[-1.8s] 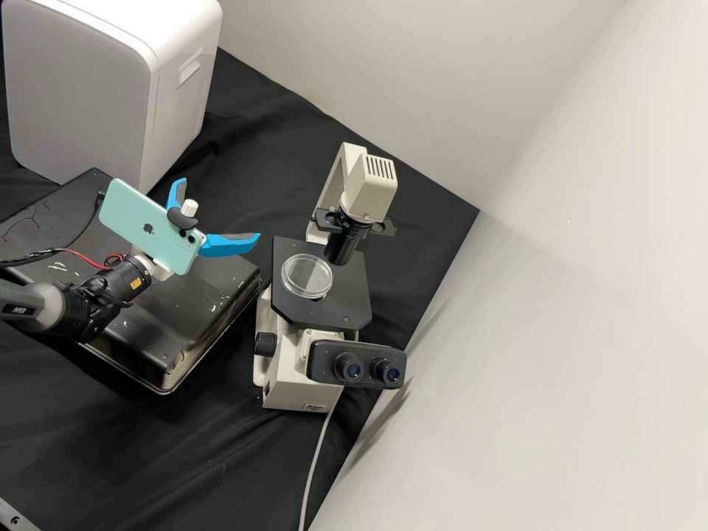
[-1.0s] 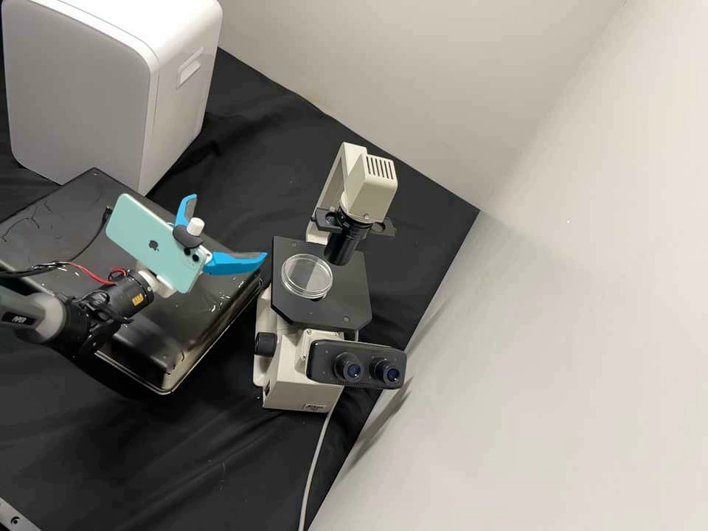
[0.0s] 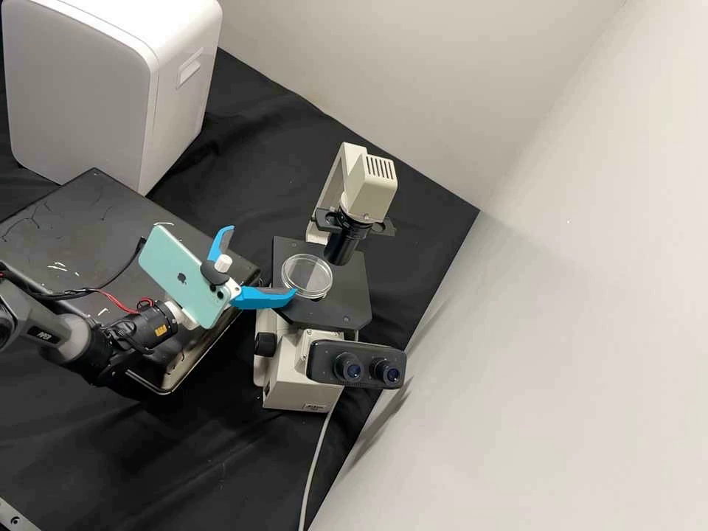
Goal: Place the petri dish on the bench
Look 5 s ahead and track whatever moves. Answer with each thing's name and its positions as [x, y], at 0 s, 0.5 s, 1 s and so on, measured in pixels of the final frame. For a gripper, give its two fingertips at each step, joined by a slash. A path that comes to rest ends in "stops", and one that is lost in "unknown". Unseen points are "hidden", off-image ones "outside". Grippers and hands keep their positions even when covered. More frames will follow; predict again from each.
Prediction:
blue two-finger gripper: [233, 227]/[297, 290] [249, 232]/[309, 298] [266, 237]/[323, 305] [269, 231]/[329, 295] [272, 229]/[333, 292] [284, 233]/[343, 297] [297, 233]/[353, 299] [296, 233]/[352, 297] [289, 230]/[344, 294] stops

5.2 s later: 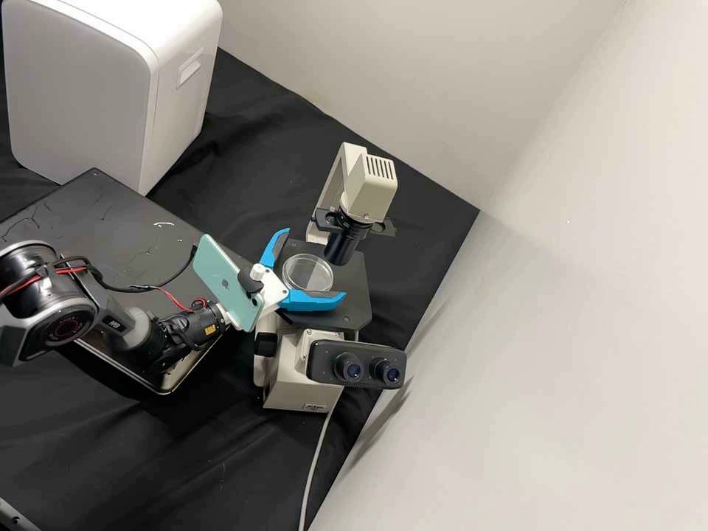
clear petri dish: [308, 275] [308, 275] [308, 275] [307, 274] [306, 272] [304, 270] [304, 270] [303, 269] [300, 269] [295, 270] [288, 271]
blue two-finger gripper: [290, 229]/[345, 293] [290, 229]/[345, 293] [295, 231]/[344, 289] [301, 234]/[342, 283] [308, 238]/[339, 277] [311, 241]/[337, 274] [308, 241]/[340, 286] [303, 240]/[341, 298] [299, 239]/[340, 305] [295, 241]/[339, 311] [287, 245]/[336, 317]

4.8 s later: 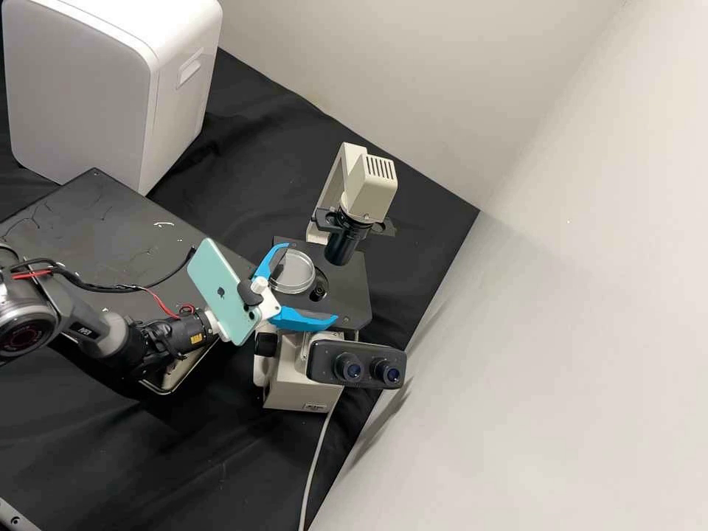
blue two-finger gripper: [289, 244]/[337, 316] [284, 245]/[334, 317] [285, 246]/[336, 317] [290, 246]/[342, 317] [294, 246]/[347, 317] [305, 244]/[356, 319] [315, 240]/[364, 320] [298, 226]/[352, 303] [265, 200]/[330, 268] [263, 203]/[326, 271] [259, 216]/[320, 283]

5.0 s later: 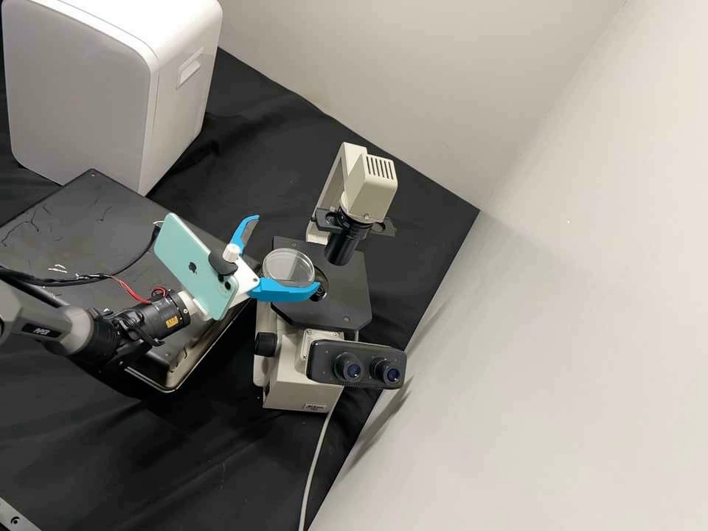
clear petri dish: [289, 271] [289, 271] [289, 271] [289, 271] [289, 271] [295, 274] [301, 277] [305, 279] [308, 282] [314, 287] [320, 292]
blue two-finger gripper: [259, 216]/[320, 283] [255, 221]/[315, 287] [252, 226]/[311, 292] [253, 230]/[311, 295] [261, 234]/[317, 297] [275, 240]/[327, 307] [287, 246]/[334, 314] [293, 248]/[335, 314] [298, 251]/[336, 313] [306, 256]/[337, 311] [315, 263]/[338, 309]

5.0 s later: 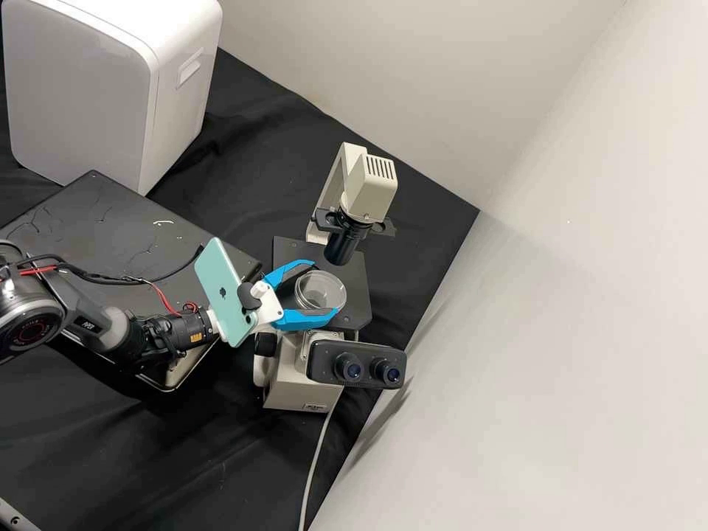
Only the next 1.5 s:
clear petri dish: [320, 292] [319, 290] [312, 285] [302, 277]
blue two-finger gripper: [315, 263]/[338, 309] [319, 268]/[337, 306] [311, 260]/[333, 300] [297, 248]/[331, 300]

